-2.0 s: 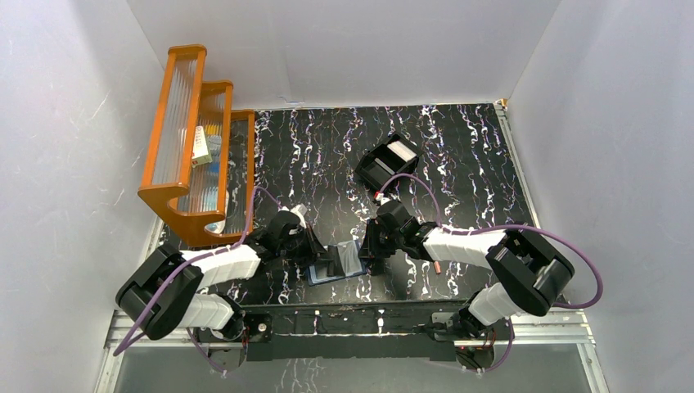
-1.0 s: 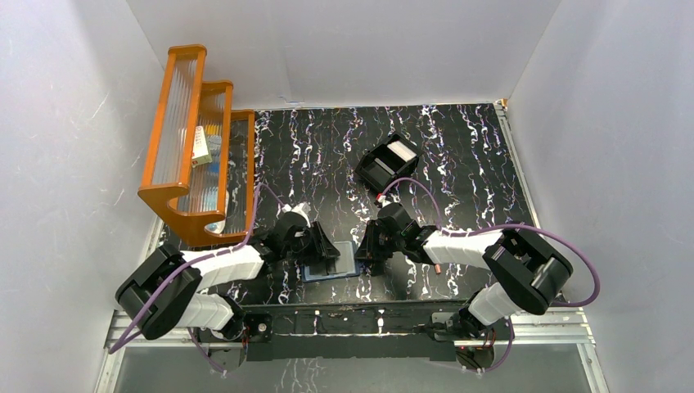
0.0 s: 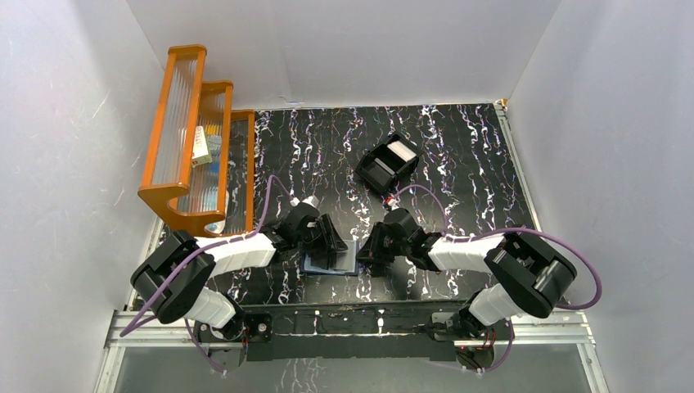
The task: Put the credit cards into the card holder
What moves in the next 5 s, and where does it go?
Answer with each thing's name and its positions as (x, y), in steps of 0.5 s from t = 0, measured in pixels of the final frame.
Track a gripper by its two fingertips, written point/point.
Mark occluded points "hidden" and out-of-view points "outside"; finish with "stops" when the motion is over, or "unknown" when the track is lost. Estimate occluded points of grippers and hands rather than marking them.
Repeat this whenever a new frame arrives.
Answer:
blue card holder: (331, 257) (334, 258) (338, 258) (339, 258) (339, 258) (339, 257) (339, 257) (341, 257) (351, 256) stops
dark credit card: (342, 257) (345, 257) (349, 257) (351, 257) (351, 257) (352, 256) (352, 256) (354, 256) (363, 256) stops
robot's left gripper: (336, 252)/(347, 247) (339, 249)/(351, 243) (337, 253)/(353, 248) (338, 256)/(354, 251) (343, 255)/(359, 250) (338, 249)/(355, 245) (306, 248)/(323, 242) (312, 258)/(328, 251) (327, 254)/(336, 249) (333, 251)/(337, 250) (335, 251)/(336, 251)

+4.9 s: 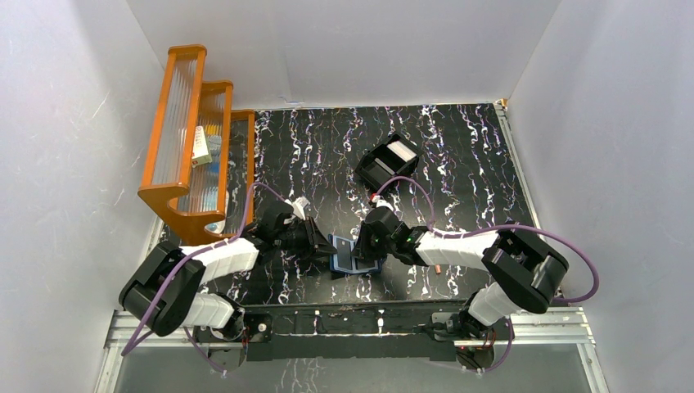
dark credit card: (365, 256) (365, 255) (360, 251) (355, 248) (353, 247) (356, 249) (354, 253) stops
robot's left gripper: (334, 252)/(337, 250) (335, 250)/(336, 249) (337, 249)/(338, 248) (333, 242)/(334, 242) (320, 239)/(321, 239) (334, 241)/(335, 241) (337, 243)/(338, 242) (322, 249)/(328, 248) stops
robot's right gripper: (353, 253)/(354, 253) (352, 253)/(354, 253) (350, 253)/(352, 253) (349, 250)/(355, 250) (353, 247)/(358, 248) (350, 249)/(354, 249) (358, 244)/(366, 244) (378, 186)/(395, 184) (393, 159)/(406, 154) (395, 159)/(408, 151) (400, 155)/(408, 149)

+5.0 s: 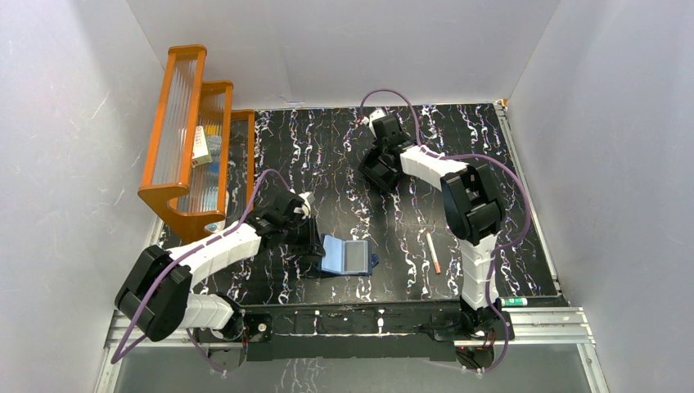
black credit card with chip: hidden hidden hidden hidden (363, 232) (362, 237) (360, 244) stops
robot's right gripper: (402, 151)/(406, 148) (402, 144)/(402, 144) (396, 153)/(396, 153) (380, 202)/(380, 202) (371, 232)/(371, 232) (367, 237)/(367, 237) (364, 243)/(364, 243) stops

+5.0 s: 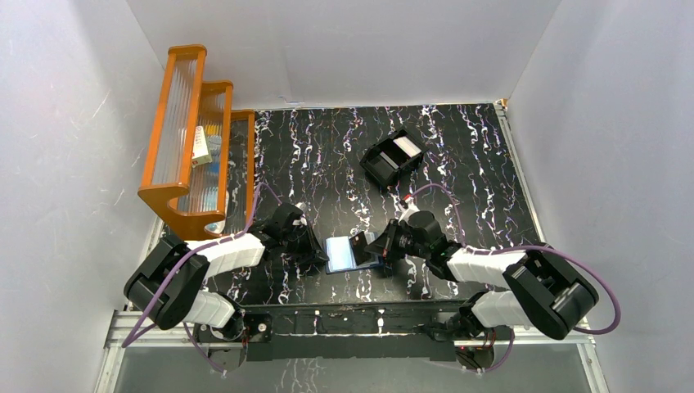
black credit card with chip: (360, 249) (357, 250) (353, 251) (349, 252) (345, 253) (340, 254) (336, 256) stops
robot's right gripper: (366, 248)/(366, 248) (363, 249)/(363, 249) (359, 249)/(359, 249) (352, 250)/(353, 251) (349, 245)/(357, 245) (343, 247)/(349, 247) (358, 240)/(370, 241) (382, 249)/(391, 256) (378, 248)/(386, 256) (375, 249)/(381, 257) (377, 249)/(377, 249)

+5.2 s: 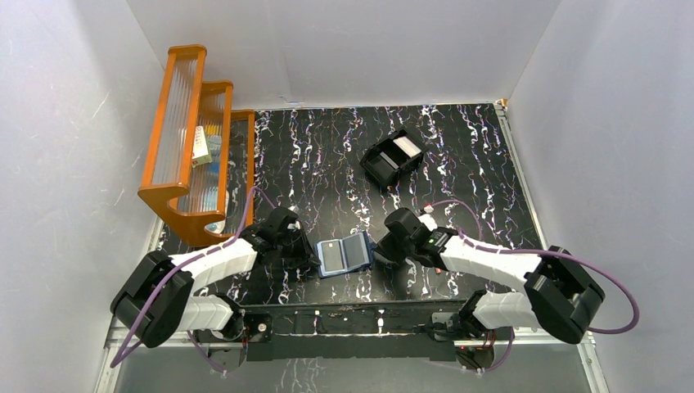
robot's left gripper: (318, 262)/(319, 262) (318, 263)/(319, 263) (317, 264)/(318, 263) (313, 256)/(314, 256) (311, 261)/(312, 260) (312, 261)/(313, 261) (310, 261)/(312, 260) (309, 261)/(310, 260) (308, 262)/(309, 262) (318, 254)/(324, 250) (331, 247)/(335, 244)
robot's right gripper: (376, 247)/(376, 247) (381, 254)/(381, 254) (381, 240)/(385, 247) (363, 233)/(371, 227) (371, 260)/(369, 249) (370, 272)/(366, 261) (366, 258)/(366, 258) (363, 247)/(363, 247) (364, 240)/(364, 240) (359, 244)/(359, 244) (364, 245)/(364, 245)

